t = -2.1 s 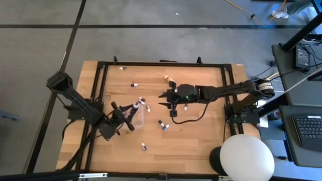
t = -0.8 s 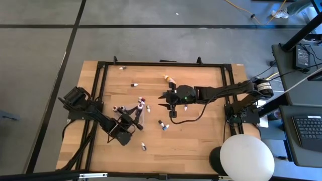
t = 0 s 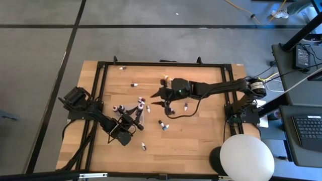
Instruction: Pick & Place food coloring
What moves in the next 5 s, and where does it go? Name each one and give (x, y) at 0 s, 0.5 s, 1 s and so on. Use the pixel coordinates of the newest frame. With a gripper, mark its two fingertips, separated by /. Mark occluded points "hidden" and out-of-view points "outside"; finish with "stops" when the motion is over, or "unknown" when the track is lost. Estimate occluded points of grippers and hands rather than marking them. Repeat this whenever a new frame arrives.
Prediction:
robot's right gripper: (151, 104)/(150, 98) (151, 103)/(150, 97) (147, 107)/(146, 102) (143, 107)/(143, 101) (143, 106)/(142, 101) (141, 107)/(141, 102) (141, 109)/(140, 104) (140, 109)/(139, 104) (139, 108)/(139, 106) stops

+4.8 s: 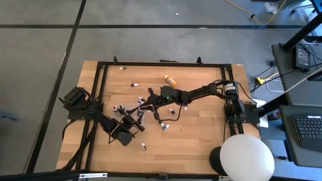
robot's left gripper: (140, 107)/(145, 112) (139, 109)/(145, 115) (138, 115)/(142, 122) (137, 115)/(141, 123) (137, 115)/(141, 123) (137, 115)/(141, 123) (137, 115)/(141, 123) (137, 115)/(141, 123) (136, 117)/(140, 124) (147, 132)/(146, 141) (145, 137)/(142, 144)
robot's right gripper: (140, 108)/(139, 107) (139, 107)/(139, 106) (139, 106)/(139, 105) (138, 107)/(137, 106) (137, 109)/(136, 107) (138, 108)/(137, 106) (138, 108)/(137, 107) (138, 109)/(137, 106) (137, 108)/(136, 103) (148, 105)/(147, 100) (160, 103)/(160, 97)

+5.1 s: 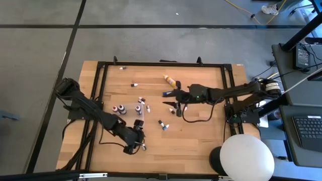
small dark green bottle: (144, 146) hidden hidden hidden hidden hidden hidden (126, 125) stops
robot's left gripper: (145, 137)/(142, 145) (146, 144)/(142, 151) (146, 145)/(143, 150) (143, 142)/(142, 145) (131, 122)/(131, 125) (126, 122)/(127, 125) (127, 121)/(127, 124) (130, 120)/(131, 125) (132, 101)/(133, 106) (131, 90)/(133, 94) (134, 84)/(135, 89)
robot's right gripper: (162, 102)/(162, 97) (163, 103)/(164, 97) (164, 103)/(164, 98) (164, 103)/(164, 97) (164, 99)/(164, 94) (164, 100)/(165, 95) (165, 101)/(166, 95) (165, 101)/(166, 95) (165, 101)/(166, 95) (165, 101)/(166, 96) (169, 109)/(169, 104)

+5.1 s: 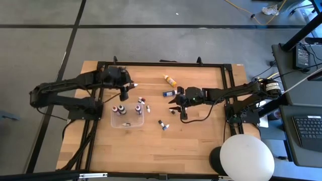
small purple bottle: (134, 85) (134, 85) (134, 85) (134, 85) (134, 84) hidden hidden hidden (125, 120) (127, 122) (128, 123)
robot's left gripper: (134, 83)/(135, 87) (134, 77)/(135, 82) (133, 81)/(134, 87) (132, 82)/(133, 87) (133, 84)/(133, 87) (133, 81)/(133, 83) (135, 92)/(135, 94) (129, 115)/(129, 117) (125, 121)/(125, 123) stops
robot's right gripper: (169, 109)/(169, 104) (169, 109)/(168, 104) (168, 110)/(167, 105) (167, 110)/(167, 105) (167, 110)/(167, 105) (168, 110)/(167, 105) (167, 109)/(166, 104) (166, 109)/(166, 104) (161, 109)/(161, 104) (156, 109)/(156, 104) (156, 109)/(156, 104)

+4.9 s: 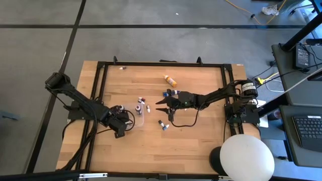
small dark white-capped bottle: (148, 109) (148, 109) (148, 109) (148, 109) (148, 109) (148, 109) (148, 108) (148, 107) (147, 108) (144, 113) (142, 116)
robot's left gripper: (124, 122)/(124, 125) (125, 121)/(126, 125) (135, 115)/(135, 120) (139, 109)/(140, 114) (139, 109)/(140, 114) (139, 109)/(140, 114) (139, 110)/(140, 115) (139, 110)/(140, 115) (139, 110)/(140, 115) (139, 110)/(140, 115) (139, 117)/(138, 122)
robot's right gripper: (156, 109)/(156, 104) (156, 109)/(156, 104) (155, 113)/(154, 108) (149, 112)/(148, 107) (148, 109)/(150, 101) (145, 111)/(147, 104) (147, 110)/(149, 103) (148, 108)/(149, 106) (151, 105)/(151, 102) (147, 114)/(147, 112) (143, 118)/(142, 115)

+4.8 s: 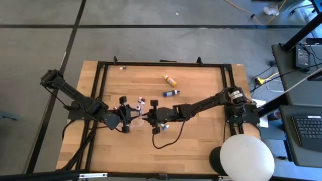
small dark white-capped bottle: (142, 117) (142, 116) (141, 115) (140, 115) (139, 113) (139, 113) (138, 114) (135, 117) (132, 120) hidden hidden
robot's left gripper: (139, 111)/(140, 116) (139, 118)/(138, 123) (139, 114)/(139, 119) (138, 111)/(139, 118) (137, 111)/(137, 118) (138, 111)/(139, 117) (138, 112)/(138, 115) (133, 116)/(133, 119) (132, 120)/(132, 123) stops
robot's right gripper: (142, 118)/(142, 115) (142, 119)/(142, 116) (141, 117)/(141, 114) (140, 116)/(140, 114) (139, 114)/(139, 112) (139, 114)/(139, 112) (139, 115)/(139, 112) (144, 114)/(144, 108) (144, 113)/(145, 107) (149, 116)/(149, 110) (154, 114)/(155, 109)

